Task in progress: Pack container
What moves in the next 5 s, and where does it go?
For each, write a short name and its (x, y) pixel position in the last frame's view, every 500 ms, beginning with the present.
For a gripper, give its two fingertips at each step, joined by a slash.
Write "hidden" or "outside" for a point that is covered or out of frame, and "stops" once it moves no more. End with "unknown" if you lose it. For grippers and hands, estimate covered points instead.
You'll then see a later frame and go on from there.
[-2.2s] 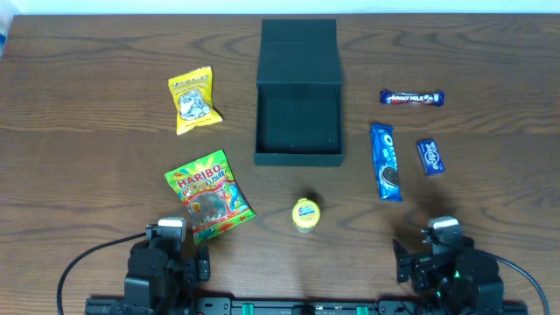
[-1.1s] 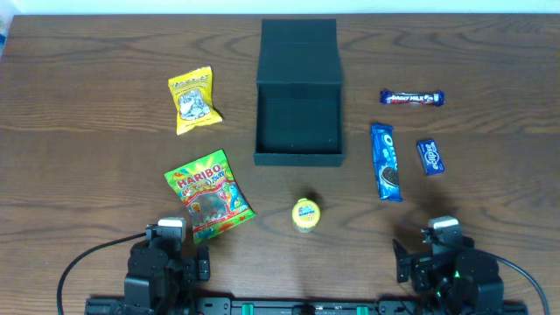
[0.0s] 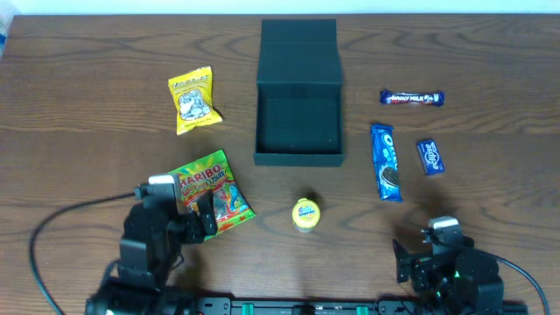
left gripper: (145, 192)/(207, 194) (175, 163)/(237, 168) (171, 179)/(228, 186) (173, 175)/(228, 186) (182, 183)/(234, 194) (188, 184)/(238, 194) (190, 184)/(239, 194) (193, 185)/(235, 194) (199, 186)/(229, 193) (205, 187)/(224, 191) (207, 187)/(223, 191)

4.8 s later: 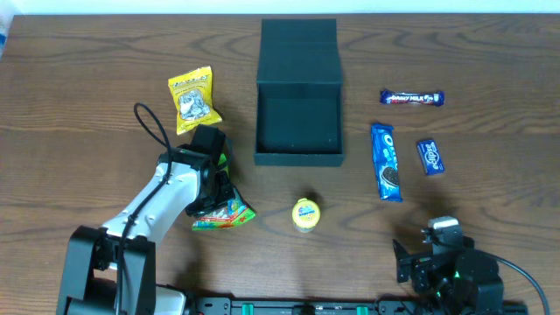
green Haribo candy bag: (212, 192) (217, 194) (218, 195) (218, 195) (218, 195) (217, 196) (217, 196) (218, 195) (219, 198) (229, 195) (271, 149)
left gripper: (208, 187)/(221, 191) (206, 186)/(227, 191) (194, 180)/(230, 189) (193, 175)/(235, 185) (198, 175)/(240, 186) (202, 176)/(239, 186) (207, 178)/(233, 185) (212, 179)/(227, 183) (214, 183)/(226, 187) (222, 180)/(235, 185) (266, 133)/(278, 138)

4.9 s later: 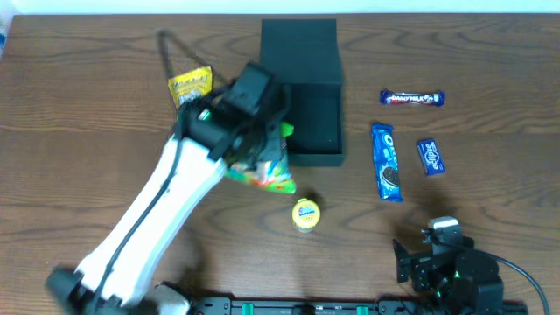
green Haribo candy bag: (264, 155) (300, 127) (320, 114) (314, 122) (312, 125) stops
left gripper: (258, 138)/(270, 144) (295, 110)/(308, 115) (317, 97)/(329, 102) (311, 106)/(323, 110) (303, 101)/(324, 108) (293, 88)/(328, 100) (240, 100)/(295, 115) (190, 155)/(253, 168) (181, 173)/(243, 185) (173, 187)/(236, 198) (169, 191)/(232, 202)
right gripper: (395, 241)/(450, 234) (395, 241)/(450, 234) (395, 241)/(450, 234) (395, 241)/(450, 234) (395, 241)/(450, 234) (395, 241)/(450, 234) (395, 241)/(450, 234) (395, 241)/(450, 234) (395, 241)/(450, 234) (395, 237)/(450, 231) (391, 219)/(443, 213)

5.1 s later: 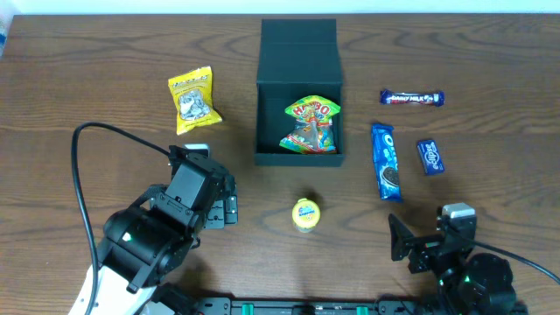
right gripper: (390, 215)/(441, 208) (387, 212)/(437, 205) (391, 189)/(449, 186) (379, 169)/(436, 167) (368, 151)/(421, 151) (362, 152)/(412, 151) (362, 156)/(409, 154) (368, 157)/(401, 155) (375, 158)/(394, 156) stops

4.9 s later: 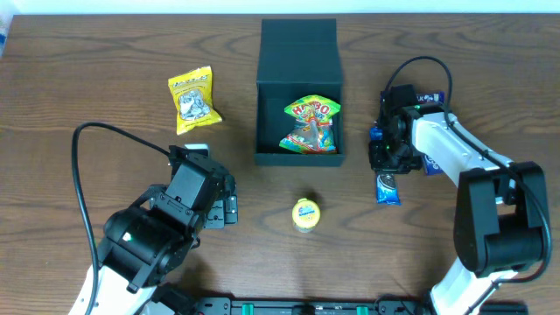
blue Oreo pack: (384, 165) (389, 162) (348, 129) (304, 109) (280, 113) (273, 117) (270, 118) (272, 120) (275, 121) (271, 126) (272, 126)
right gripper: (376, 159)/(393, 157) (381, 157)/(398, 155) (339, 125)/(358, 124) (295, 104)/(315, 104) (272, 106)/(290, 105) (265, 111)/(282, 109) (263, 112)/(279, 110) (265, 113)/(281, 111) (267, 114)/(285, 111) (269, 109)/(297, 105) (292, 94)/(340, 90)

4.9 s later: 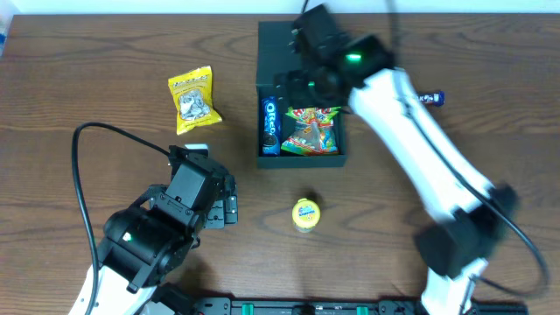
right gripper: (277, 89)/(322, 86) (353, 114)/(414, 105) (382, 154)/(442, 149) (389, 155)/(447, 151) (396, 154)/(451, 152) (404, 151)/(454, 151) (405, 150)/(454, 150) (403, 149)/(452, 150) (401, 149)/(450, 150) (404, 150)/(443, 152) (407, 152)/(436, 155)

